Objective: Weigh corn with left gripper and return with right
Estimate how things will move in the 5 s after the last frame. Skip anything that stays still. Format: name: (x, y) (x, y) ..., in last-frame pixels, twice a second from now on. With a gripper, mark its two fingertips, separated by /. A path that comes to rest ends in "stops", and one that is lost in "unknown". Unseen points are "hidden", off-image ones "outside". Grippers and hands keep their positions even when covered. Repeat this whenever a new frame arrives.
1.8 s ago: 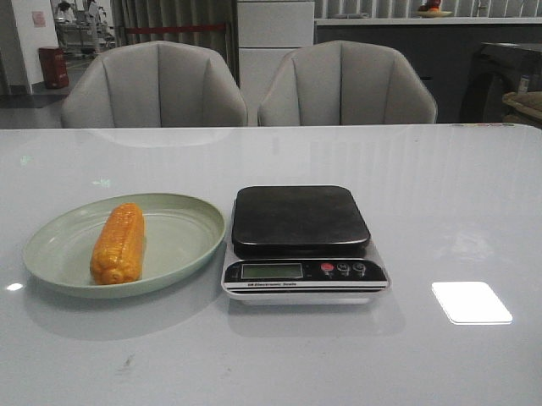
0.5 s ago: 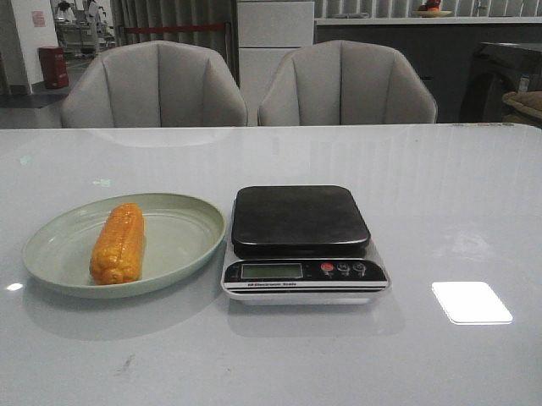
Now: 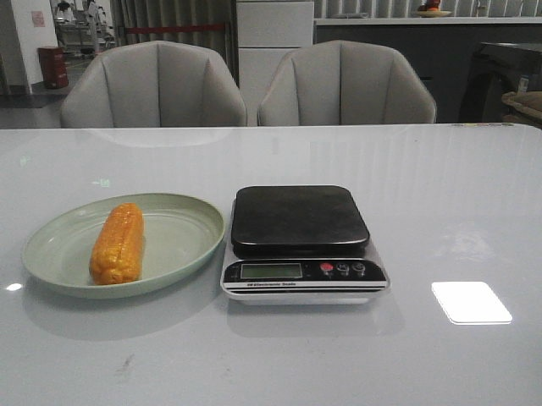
orange corn cob: (119, 244) (119, 244) (119, 244) (119, 244) (119, 244) (123, 246) (195, 218) (278, 191) (297, 212) stops
robot's left gripper: outside outside outside (41, 170)/(110, 168) (98, 245)/(158, 243) (123, 272)/(158, 269) (206, 207)/(235, 205) (290, 207)/(320, 203) (292, 218)/(342, 212) (246, 91)/(302, 84) (86, 72)/(148, 68)

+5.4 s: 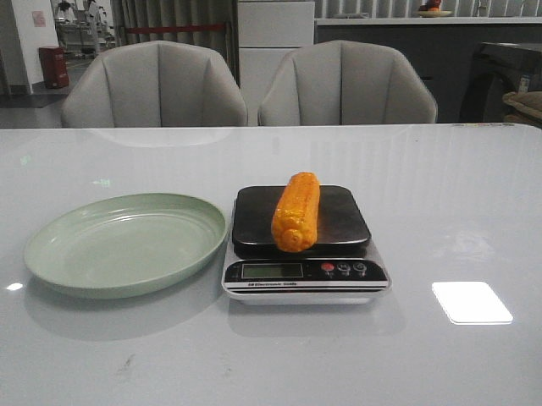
orange corn cob: (296, 212) (296, 212) (296, 212) (296, 212) (296, 212) (296, 212) (296, 212) (294, 209) (235, 222) (176, 235) (130, 245)
robot's right gripper: outside outside outside outside outside (328, 125)/(398, 141) (264, 189)/(330, 199) (266, 243)/(315, 248) (108, 206)/(161, 215) (82, 253)/(152, 265) (157, 146)/(227, 157)

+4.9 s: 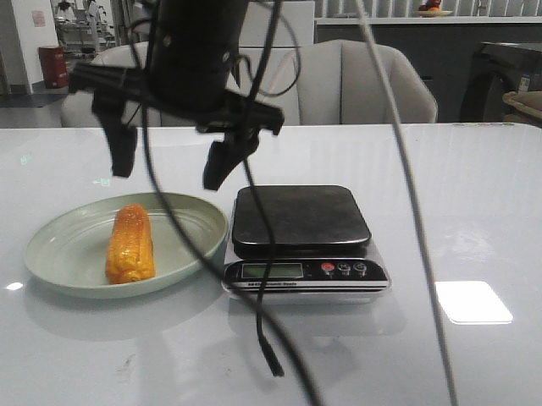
robot's right gripper: (133, 180)/(203, 192) (245, 52)/(316, 60) (384, 7)/(462, 22) outside outside outside stops

